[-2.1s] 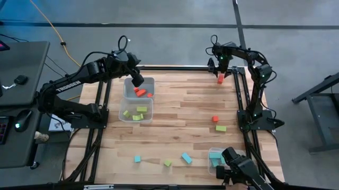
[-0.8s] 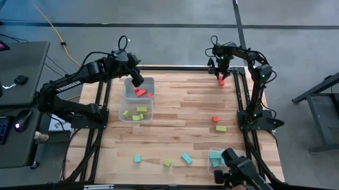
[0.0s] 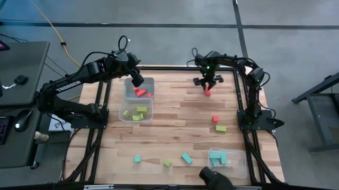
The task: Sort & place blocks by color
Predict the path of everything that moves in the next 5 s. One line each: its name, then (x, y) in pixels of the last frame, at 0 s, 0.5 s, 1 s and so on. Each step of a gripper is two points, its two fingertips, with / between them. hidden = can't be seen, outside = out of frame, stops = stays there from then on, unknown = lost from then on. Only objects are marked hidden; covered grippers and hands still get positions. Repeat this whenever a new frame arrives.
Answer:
red rectangular block: (207, 91) (198, 100) (198, 99) (198, 98) (198, 97) hidden hidden (167, 77) (163, 74) stops
robot's left gripper: (141, 63)/(143, 66) (141, 63)/(143, 66) (142, 63)/(143, 66) (142, 63)/(143, 66) (142, 63)/(143, 66) (142, 63)/(143, 66) (142, 63)/(143, 66) (144, 66)/(145, 69) (149, 72)/(150, 73) (150, 69)/(152, 72) (153, 70)/(157, 72)
robot's right gripper: (205, 91)/(208, 90) (195, 100)/(198, 99) (190, 98)/(196, 96) (193, 95)/(199, 93) (195, 100)/(200, 98) (195, 100)/(198, 99) (183, 98)/(185, 97) (168, 84)/(171, 81) (164, 79)/(166, 76) stops

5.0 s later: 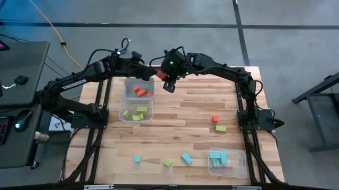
red rectangular block: (161, 75) (161, 75) (161, 75) (161, 75) (161, 74) (159, 71) (159, 68) hidden hidden hidden (160, 68)
robot's left gripper: (153, 70)/(157, 72) (158, 71)/(162, 73) (161, 71)/(165, 73) (162, 71)/(164, 72) (163, 71)/(164, 72) (162, 71)/(163, 71) (162, 73)/(164, 74) (163, 73)/(164, 73) (162, 70)/(165, 71) (161, 67)/(163, 68) (161, 68)/(163, 69)
robot's right gripper: (163, 80)/(164, 77) (163, 80)/(164, 77) (163, 80)/(164, 76) (163, 79)/(164, 76) (164, 77)/(165, 73) (164, 74)/(165, 70) (165, 69)/(166, 65) (170, 71)/(171, 67) (171, 70)/(172, 66) (169, 73)/(171, 69) (166, 72)/(167, 68)

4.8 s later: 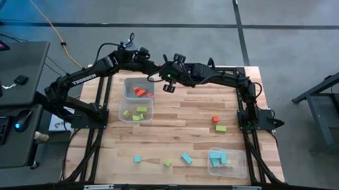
red rectangular block: (160, 68) (160, 68) (160, 68) (160, 68) (160, 68) (158, 69) (157, 69) (153, 73) (148, 78) hidden hidden
robot's left gripper: (161, 68)/(164, 69) (162, 68)/(163, 68) (162, 68)/(163, 68) (163, 69)/(163, 69) (163, 69)/(163, 69) (161, 68)/(161, 69) (157, 69)/(157, 69) (151, 73)/(152, 74) (146, 77)/(146, 78) (141, 82)/(141, 83) (138, 87)/(139, 87)
robot's right gripper: (166, 72)/(168, 68) (165, 72)/(166, 68) (164, 73)/(166, 68) (164, 74)/(166, 68) (164, 76)/(166, 68) (167, 76)/(170, 68) (172, 78)/(176, 71) (173, 82)/(177, 75) (172, 83)/(177, 77) stops

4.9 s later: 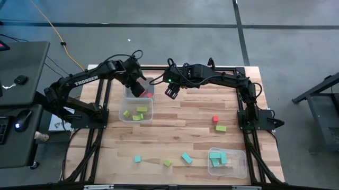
robot's left gripper: (139, 88)/(139, 88) (143, 84)/(144, 85) (148, 86)/(148, 87) (148, 86)/(149, 88) (145, 87)/(147, 90) (151, 75)/(153, 79) (152, 65)/(155, 70) (144, 67)/(147, 71) (140, 74)/(143, 78) (137, 81)/(139, 86) (137, 82)/(139, 87)
robot's right gripper: (172, 85)/(176, 78) (171, 85)/(176, 78) (171, 85)/(176, 78) (171, 87)/(176, 81) (178, 97)/(183, 92) (182, 105)/(186, 98) (182, 105)/(186, 98) (183, 108)/(186, 101) (180, 112)/(183, 104) (179, 125)/(185, 118) (181, 146)/(187, 139)

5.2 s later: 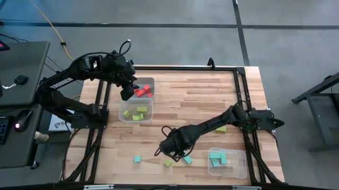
robot's right gripper: (182, 150)/(188, 143) (184, 159)/(189, 152) (183, 161)/(189, 154) (187, 165)/(192, 158) (187, 166)/(191, 160) (188, 163)/(190, 161) (188, 164)/(190, 161) (186, 164)/(189, 161) (193, 158)/(195, 155) (200, 166)/(202, 163) (210, 176)/(213, 173)

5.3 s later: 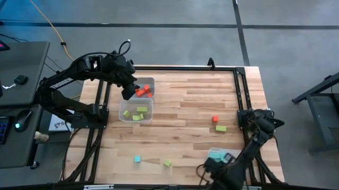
robot's left gripper: (137, 82)/(139, 87) (137, 82)/(139, 87) (138, 82)/(140, 87) (139, 82)/(141, 87) (139, 82)/(141, 87) (138, 82)/(141, 88) (134, 83)/(137, 88) (134, 82)/(136, 88) (130, 81)/(134, 87) (136, 95)/(141, 100) (145, 118)/(151, 123)
robot's right gripper: (216, 173)/(219, 170) (235, 164)/(238, 161) (225, 167)/(228, 165) (220, 167)/(222, 164) (219, 165)/(222, 162) (218, 165)/(223, 161) (209, 163)/(215, 160) (211, 160)/(218, 157) (214, 150)/(221, 146) (216, 144)/(222, 140) (213, 140)/(218, 135)

